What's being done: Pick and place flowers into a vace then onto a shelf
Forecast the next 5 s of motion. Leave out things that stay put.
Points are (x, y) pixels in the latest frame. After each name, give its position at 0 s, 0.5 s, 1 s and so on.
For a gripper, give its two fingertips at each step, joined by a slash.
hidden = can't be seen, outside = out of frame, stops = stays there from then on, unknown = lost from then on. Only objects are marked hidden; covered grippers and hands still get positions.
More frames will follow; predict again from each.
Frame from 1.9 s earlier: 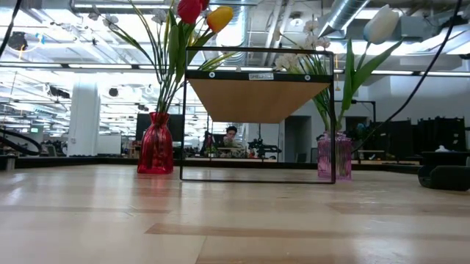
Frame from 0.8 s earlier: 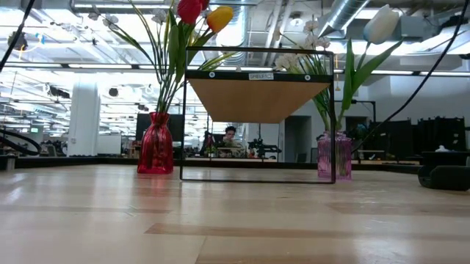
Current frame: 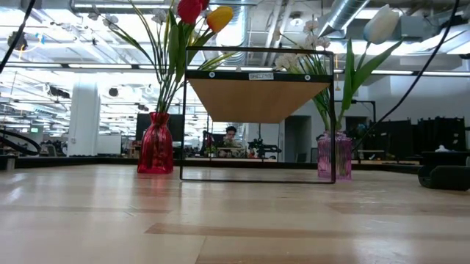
white blossom bunch with green leaves: hidden hidden hidden hidden hidden hidden (348, 15) (348, 21) (348, 28) (343, 35) (334, 40)
white tulip with broad leaves: (363, 65) (363, 65) (363, 65) (363, 65) (363, 65) (363, 65) (363, 65) (363, 65) (363, 65) (360, 64) (347, 63)
robot's right gripper: outside outside outside outside outside outside outside (345, 23)/(345, 23) (338, 49)/(338, 49) (329, 66)/(329, 66) (322, 82)/(322, 82)

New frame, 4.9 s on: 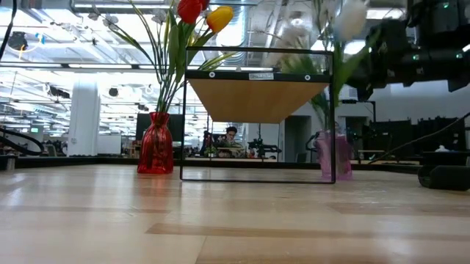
white blossom bunch with green leaves: (334, 40) (332, 43) (332, 42) (335, 39) (339, 36) (337, 38) (327, 41) (313, 47) (299, 53) stops
purple ribbed glass vase: (334, 157) (338, 158) (338, 158) (338, 158) (338, 158) (343, 158) stops
white tulip with broad leaves: (345, 62) (355, 66) (355, 66) (355, 66) (356, 66) (359, 66) (365, 65) stops
pink tulip: hidden (288, 77) (288, 77) (288, 77) (289, 78) (293, 80) (295, 80) stops
robot's right gripper: (322, 75)/(322, 75) (321, 81)/(321, 81) (321, 77)/(321, 77) (325, 72)/(325, 72) (330, 72)/(330, 72) (328, 77)/(328, 77) (328, 88)/(328, 88) (328, 86)/(328, 88) (329, 87)/(328, 90) (329, 87)/(328, 89) (325, 94)/(324, 96)

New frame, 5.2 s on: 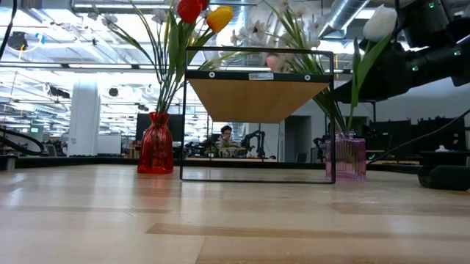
robot's right gripper: (324, 98)/(323, 99) (324, 101)/(324, 101) (327, 107)/(327, 107) (327, 107)/(327, 107) (327, 105)/(326, 106) (339, 96)/(337, 98) (351, 78)/(350, 80) (366, 87)/(368, 95) (377, 106)/(378, 114) (380, 127)/(384, 135) (380, 150)/(385, 155)

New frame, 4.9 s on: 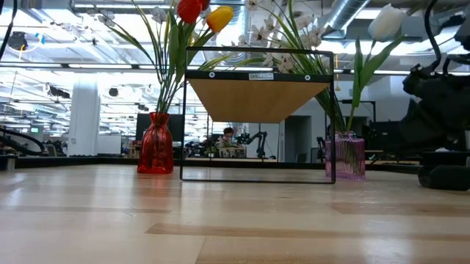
robot's right gripper: (379, 145)/(384, 152) (376, 156)/(382, 160) (375, 164)/(381, 166) (374, 165)/(380, 167) (373, 164)/(379, 167) (367, 157)/(372, 159) (357, 165)/(361, 165) (342, 173)/(349, 170) (334, 168)/(344, 166) (335, 168)/(343, 167) (332, 164)/(340, 164)

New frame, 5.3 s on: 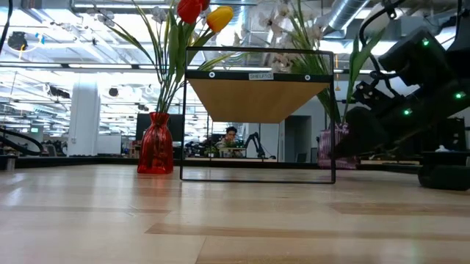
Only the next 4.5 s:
white blossom bunch with green leaves: (299, 53) (300, 51) (298, 52) (297, 54) (306, 50) (310, 45) (307, 45) (305, 44) (305, 29) (316, 10)
purple ribbed glass vase: (338, 147) (337, 144) (339, 144) (341, 145) (353, 138) (358, 128) (360, 124) (362, 120) (352, 97) (328, 53)
white tulip with broad leaves: (362, 58) (360, 56) (357, 60) (354, 64) (362, 57) (362, 48) (357, 47) (355, 47) (348, 32) (336, 12)
white blossom sprig with green leaves: (308, 67) (308, 65) (310, 67) (311, 70) (322, 67) (325, 62) (322, 63) (322, 63) (319, 43) (320, 15)
robot's right gripper: (330, 157)/(338, 158) (329, 153)/(337, 153) (333, 158)/(342, 157) (334, 156)/(343, 155) (346, 145)/(356, 143) (352, 136)/(362, 134) (353, 131)/(362, 128) (360, 134)/(370, 130) (347, 110)/(357, 107) (316, 69)/(325, 71)

